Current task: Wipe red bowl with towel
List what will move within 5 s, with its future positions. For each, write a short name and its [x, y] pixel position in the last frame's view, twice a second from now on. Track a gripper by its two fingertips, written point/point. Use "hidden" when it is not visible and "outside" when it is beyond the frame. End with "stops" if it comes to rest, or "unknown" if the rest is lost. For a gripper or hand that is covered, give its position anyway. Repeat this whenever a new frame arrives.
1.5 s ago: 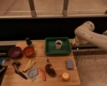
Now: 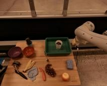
robot's right gripper: [73, 44]/[83, 43] [73, 44]/[83, 43] [73, 44]/[83, 43] [63, 44]/[73, 42] [58, 46]/[67, 43] [58, 46]/[67, 43] [49, 50]/[57, 45] [43, 56]/[50, 49] [43, 56]/[50, 49] [36, 64]/[42, 55] [28, 74]/[34, 65]

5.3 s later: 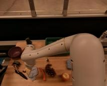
light blue towel: [33, 73] [33, 73] [32, 75] [32, 77] [31, 78] [33, 72] [36, 61] [34, 54] [33, 51] [32, 51] [30, 51]
robot's right gripper: [28, 75]/[34, 65] [29, 76]/[34, 67] [28, 79]/[34, 70] [29, 76]/[31, 73] [29, 76]/[29, 75] [32, 70]/[32, 69] [36, 59]/[37, 58] [34, 49]/[34, 49] [34, 49]/[34, 49] [31, 47]/[32, 46] [27, 47]/[28, 46]

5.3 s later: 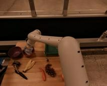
light blue towel: [28, 51] [28, 51] [28, 51] [28, 51] [29, 49] [29, 49] [26, 50] [26, 51] [26, 51] [25, 50] [26, 52]
robot's right gripper: [27, 48]/[28, 48] [27, 48]/[27, 48] [25, 48]/[26, 48] [27, 51]/[27, 51] [31, 49]/[32, 49] [28, 46]/[28, 46] [24, 48]/[24, 48] [27, 51]/[27, 50] [30, 48]/[30, 47] [26, 48]/[26, 48] [24, 53]/[24, 52]

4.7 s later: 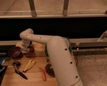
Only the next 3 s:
light blue towel: [25, 50] [27, 53] [29, 50] [27, 50] [25, 54] [29, 55] [32, 50]
robot's right gripper: [24, 50]/[24, 49] [26, 53]/[26, 52] [30, 49]/[30, 49] [25, 48]/[26, 48] [22, 52]/[22, 52] [28, 54]/[28, 53] [31, 48]/[32, 47]

